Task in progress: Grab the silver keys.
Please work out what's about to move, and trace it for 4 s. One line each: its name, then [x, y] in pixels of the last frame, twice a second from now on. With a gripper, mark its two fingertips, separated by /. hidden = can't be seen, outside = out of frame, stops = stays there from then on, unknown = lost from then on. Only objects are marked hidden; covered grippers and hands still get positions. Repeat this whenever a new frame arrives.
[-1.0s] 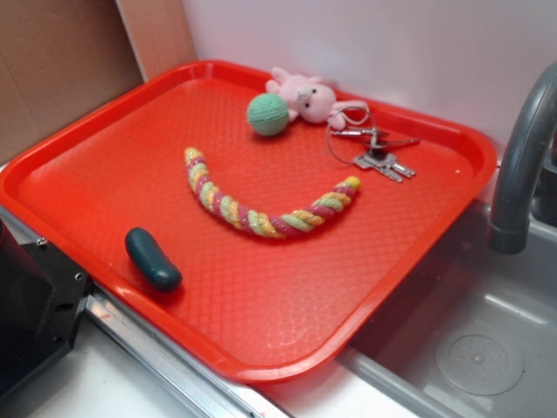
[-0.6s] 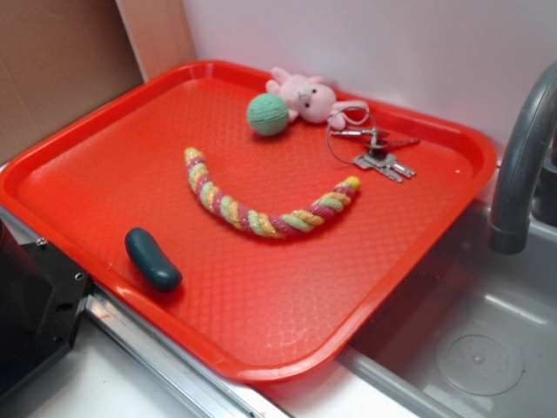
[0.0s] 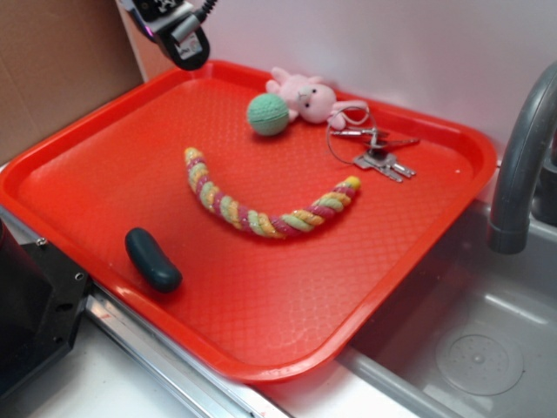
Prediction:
silver keys on a wire ring: [373, 153] [373, 153] [373, 153] [373, 153] [373, 153] [363, 153] [346, 152] [239, 95] [177, 33]
black robot gripper: [174, 57]/[196, 65] [198, 69]/[223, 79] [259, 90]/[299, 103] [300, 110]/[341, 124] [326, 130]/[359, 142] [331, 135]/[356, 145] [321, 132]/[338, 137] outside outside

